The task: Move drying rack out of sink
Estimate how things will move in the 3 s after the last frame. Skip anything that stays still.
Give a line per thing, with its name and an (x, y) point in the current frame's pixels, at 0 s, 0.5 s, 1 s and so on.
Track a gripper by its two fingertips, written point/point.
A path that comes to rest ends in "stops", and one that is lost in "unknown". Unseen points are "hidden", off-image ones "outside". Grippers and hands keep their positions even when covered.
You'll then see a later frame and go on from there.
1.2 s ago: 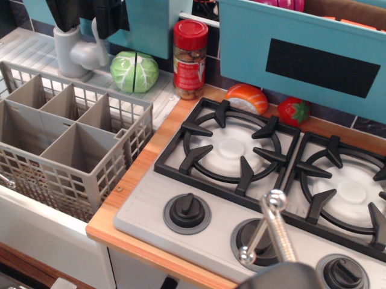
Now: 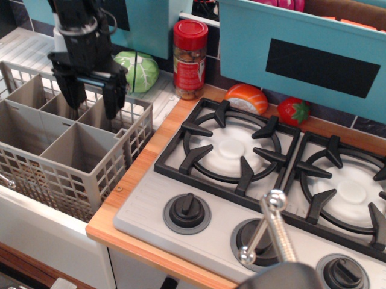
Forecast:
gray plastic drying rack: (64, 138) (64, 138) (64, 138) (64, 138) (62, 122) (93, 111) (124, 100)
black robot gripper: (75, 108)/(111, 118) (82, 116)/(107, 123) (89, 123)/(103, 128) (90, 125)/(101, 128) (85, 105)/(96, 109) (128, 87)/(140, 90) (171, 68)/(183, 72)

